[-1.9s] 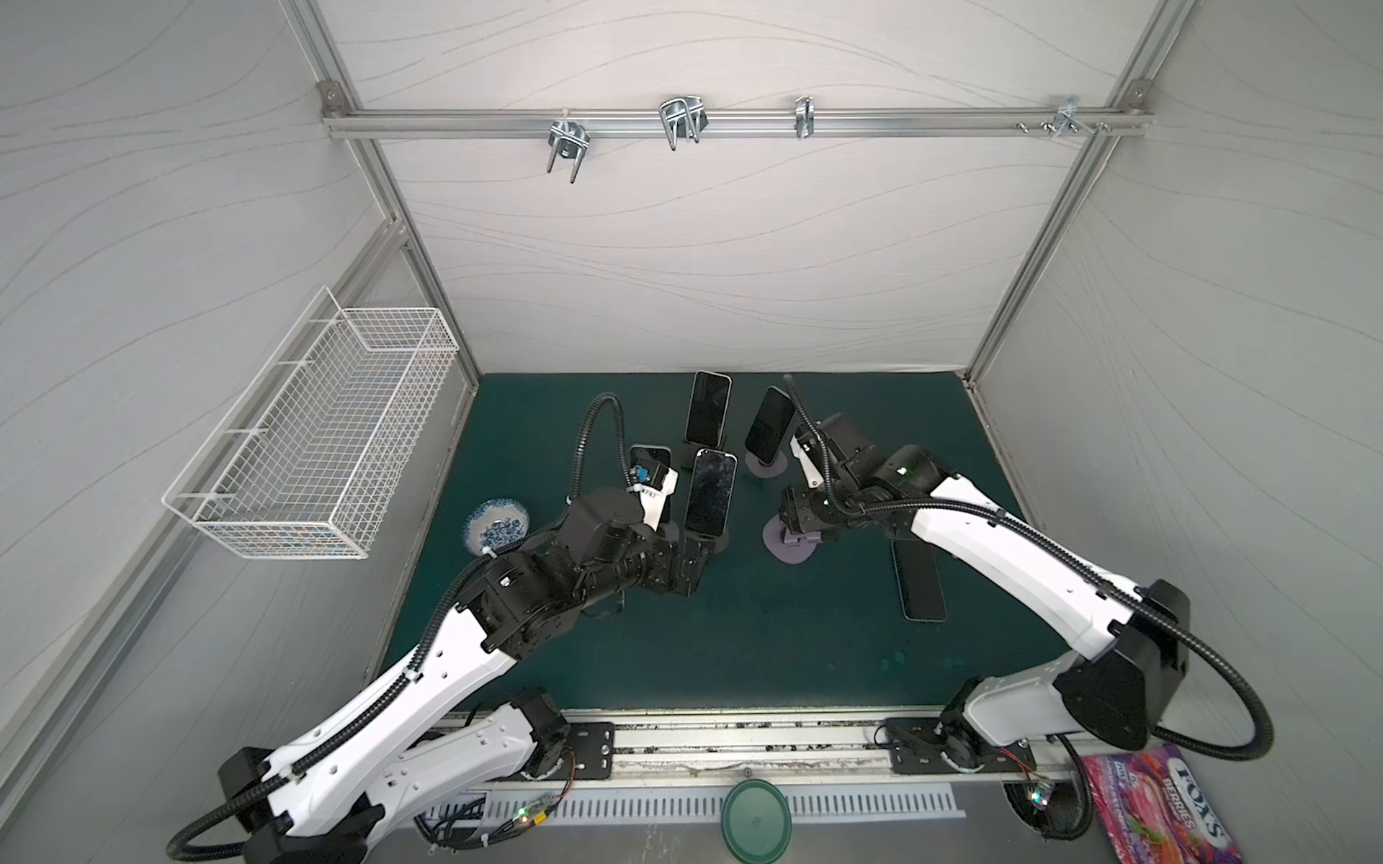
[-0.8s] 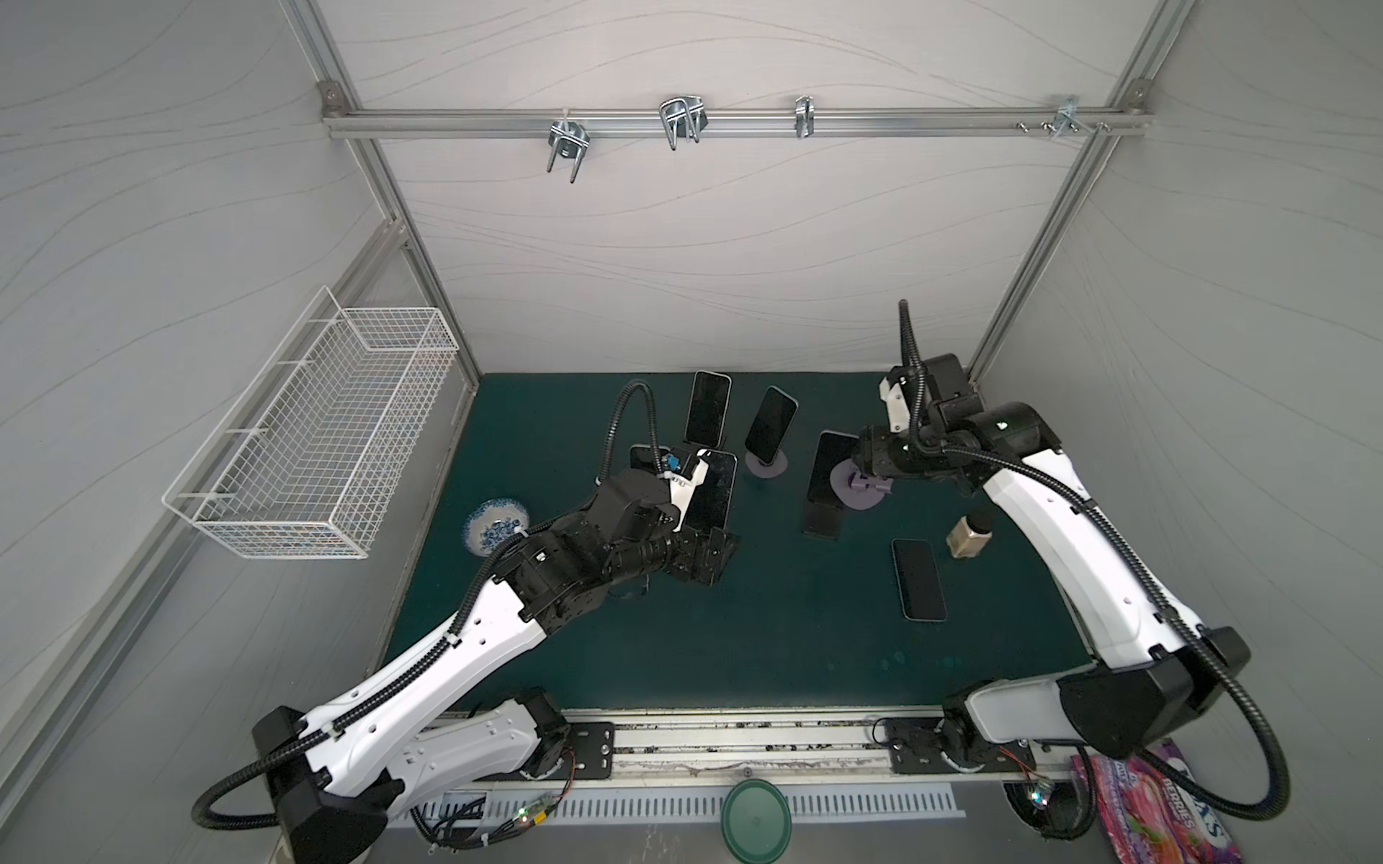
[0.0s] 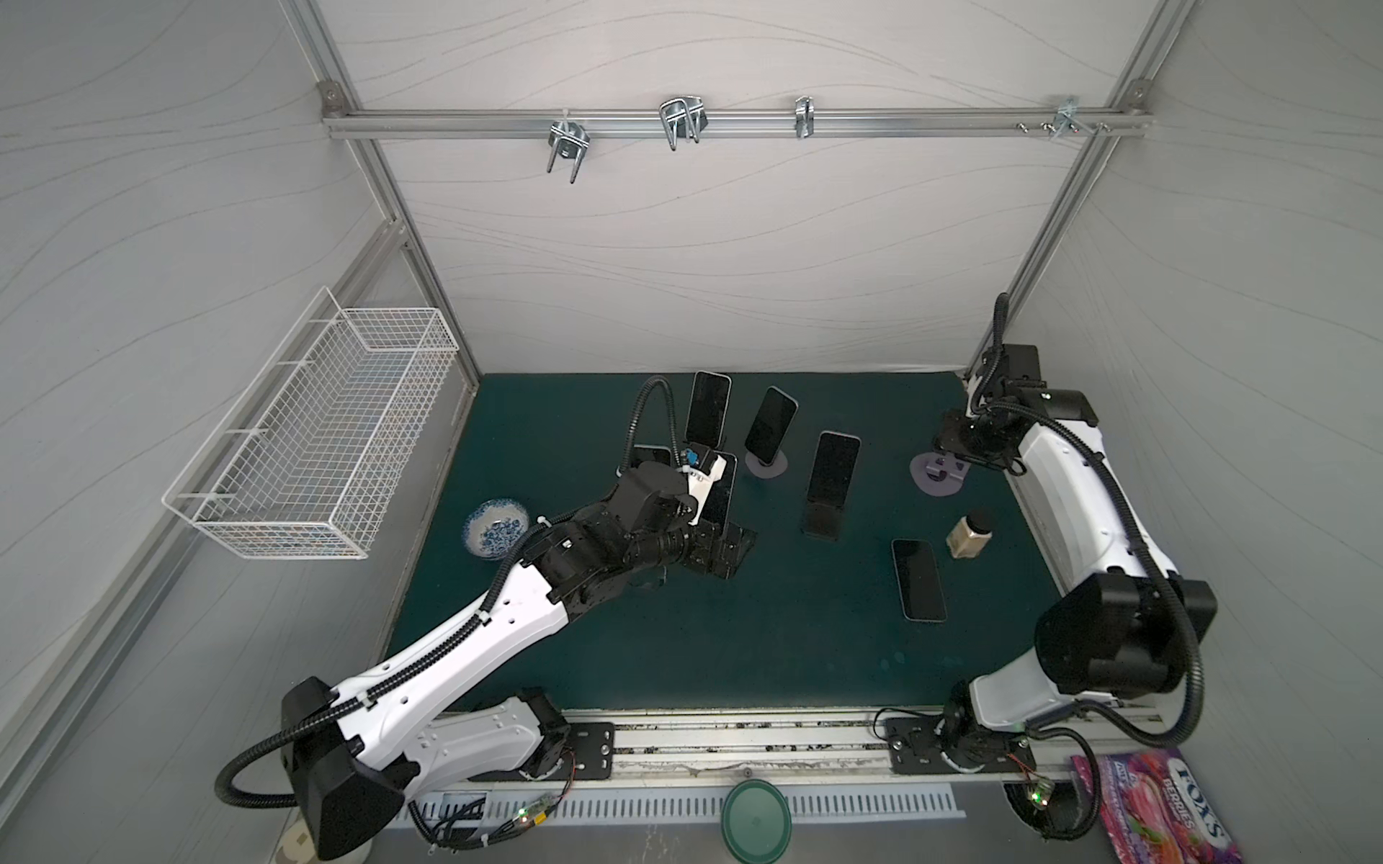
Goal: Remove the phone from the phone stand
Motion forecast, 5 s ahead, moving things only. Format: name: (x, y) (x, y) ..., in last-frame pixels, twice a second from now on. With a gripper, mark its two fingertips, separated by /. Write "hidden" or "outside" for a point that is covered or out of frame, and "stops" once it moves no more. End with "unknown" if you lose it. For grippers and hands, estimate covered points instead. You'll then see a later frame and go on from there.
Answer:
purple phone stand: (940, 467) (921, 449) (903, 449) (903, 453) (903, 454) (903, 454) (903, 454) (903, 454) hidden hidden hidden
left gripper: (737, 577)/(756, 534) (737, 575)/(756, 531) (737, 575)/(756, 531) (737, 575)/(756, 531) (733, 573)/(752, 528) (727, 566)/(747, 521) (734, 541)/(753, 496) (741, 509)/(758, 462) (739, 495)/(754, 451) stops
right gripper: (942, 454)/(940, 436) (923, 436)/(918, 421) (908, 436)/(903, 421) (902, 436)/(900, 414) (903, 425)/(905, 395) (916, 412)/(917, 373) (881, 435)/(885, 393) (848, 468)/(851, 424) (834, 499)/(836, 451) (828, 503)/(830, 456) (821, 505)/(823, 458)

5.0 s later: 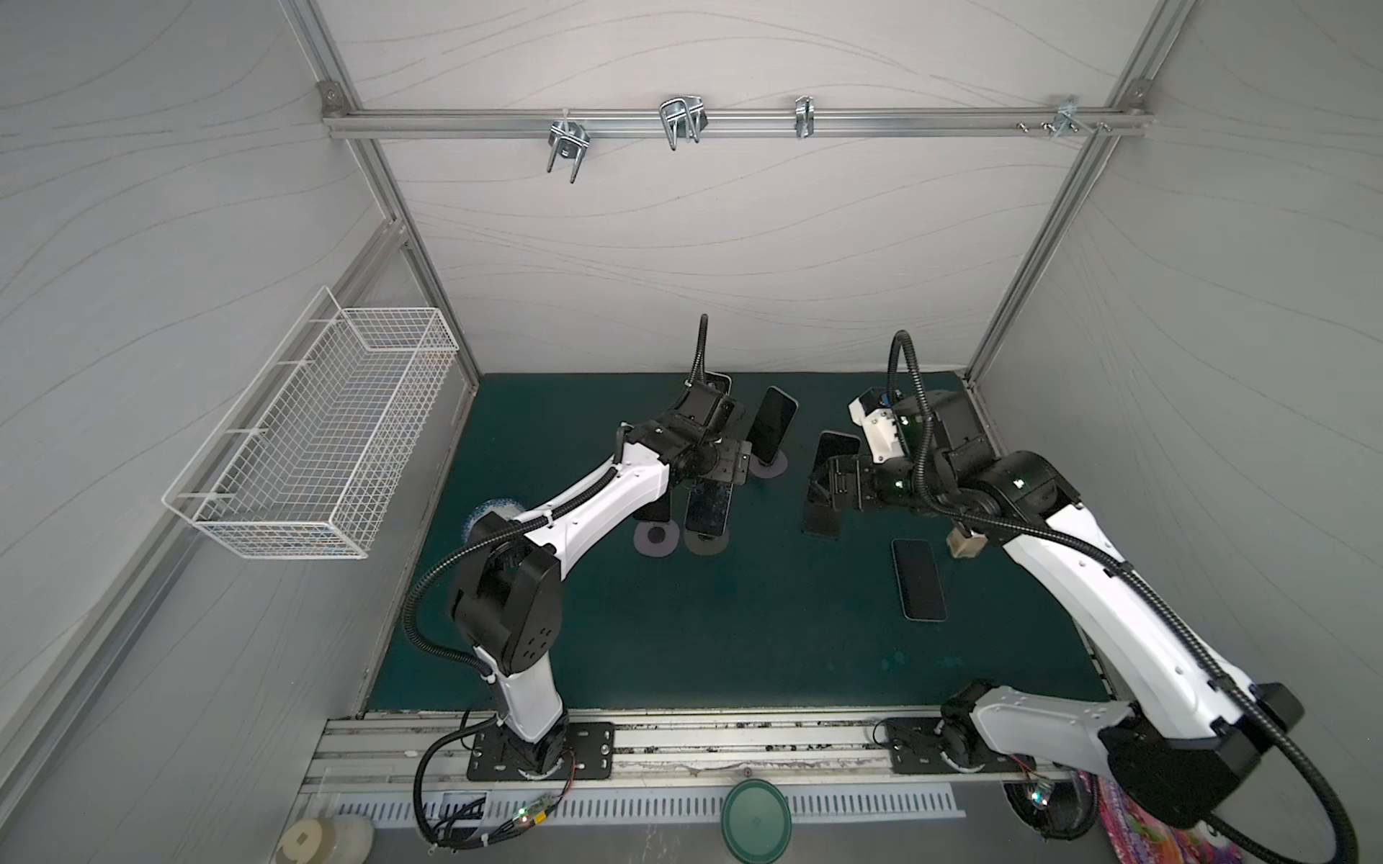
left gripper: (739, 484)/(750, 445) (739, 486)/(750, 447) (737, 488)/(750, 449) (731, 490)/(749, 456) (725, 490)/(747, 463) (717, 490)/(745, 469) (709, 490)/(743, 476) (701, 488)/(743, 483) stops

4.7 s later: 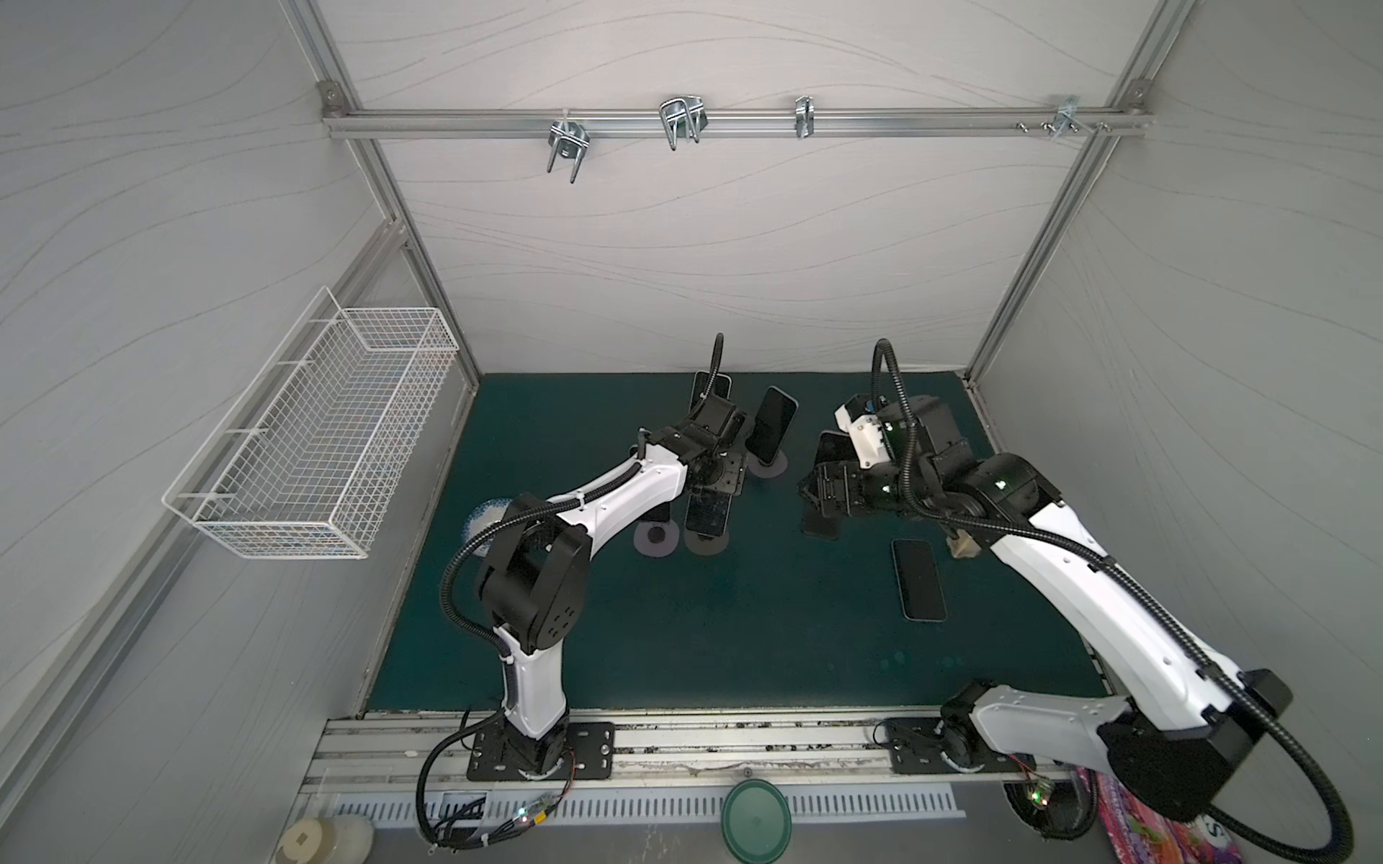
black phone with silver edge: (711, 492) (712, 493) (713, 494) (713, 495) (713, 494) (713, 492) (714, 490) (716, 490) (718, 495) (724, 505) (736, 523)
left gripper: (691, 486)/(739, 492) (692, 486)/(737, 492) (693, 486)/(735, 492) (694, 486)/(735, 492) (694, 485)/(735, 491) (694, 483)/(735, 490) (694, 481)/(735, 487) (694, 481)/(738, 487) (697, 486)/(741, 492) (702, 497)/(748, 503) (714, 514)/(759, 521)

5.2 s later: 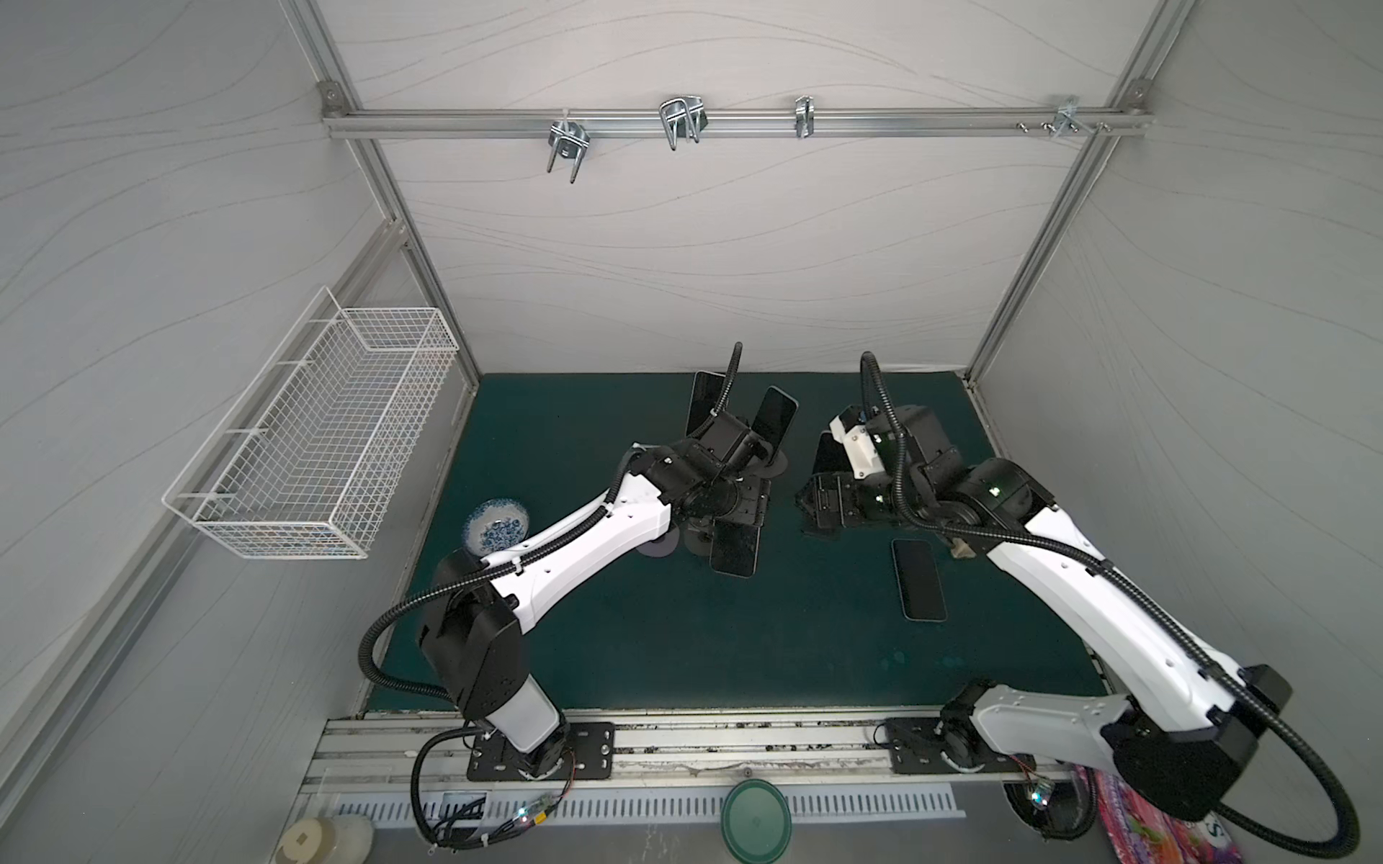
black phone with silver edge: (739, 529) (743, 562) (780, 588) (815, 590) (829, 593) stops
left gripper: (718, 518)/(763, 527) (722, 549)/(767, 555) (760, 567)/(806, 573) (793, 566)/(841, 569) (805, 569)/(855, 570) (810, 569)/(859, 569) (809, 570)/(862, 568) (806, 571)/(864, 569) (804, 572)/(866, 570) (803, 568)/(869, 566) (813, 536)/(872, 532)
right gripper: (800, 518)/(806, 484) (808, 538)/(813, 503) (853, 542)/(855, 507) (870, 546)/(870, 512) (872, 558)/(872, 524) (875, 570)/(875, 535) (880, 574)/(880, 539) (883, 575)/(883, 541) stops

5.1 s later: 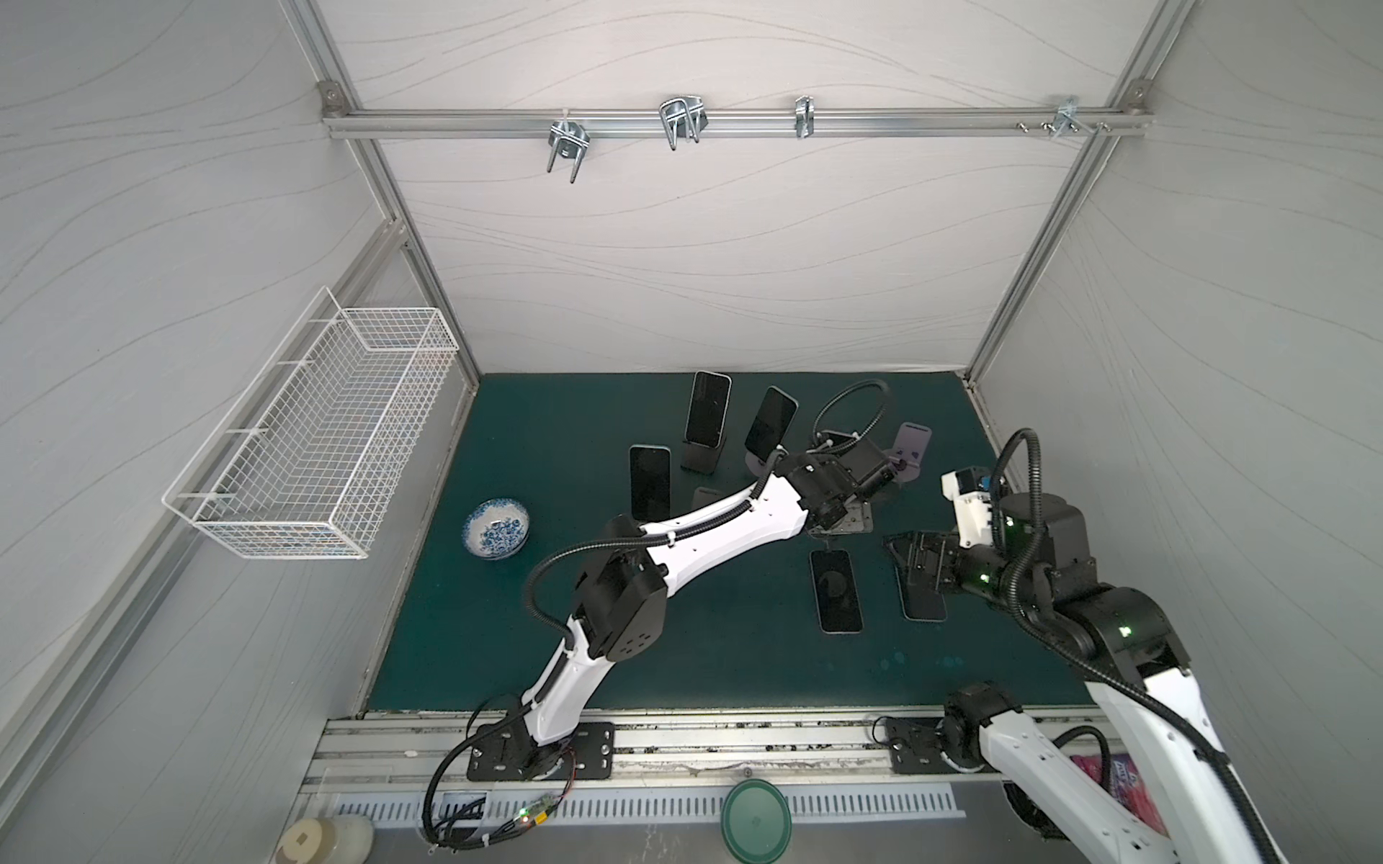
left gripper: (815, 531)/(873, 527) (796, 514)/(846, 512) (763, 508)/(801, 496) (713, 515)/(736, 481) (664, 522)/(673, 468) (643, 542)/(648, 491) (637, 554)/(640, 505) (645, 551)/(648, 505) (651, 543)/(653, 498) (660, 532)/(661, 488) (664, 522)/(666, 478)
right gripper: (892, 570)/(890, 536) (880, 531)/(880, 493) (849, 506)/(852, 467) (799, 497)/(803, 458) (749, 488)/(754, 449) (710, 492)/(710, 452) (692, 504)/(689, 464) (695, 519)/(691, 481) (702, 522)/(697, 487) (708, 520)/(698, 491) (705, 523)/(691, 498)

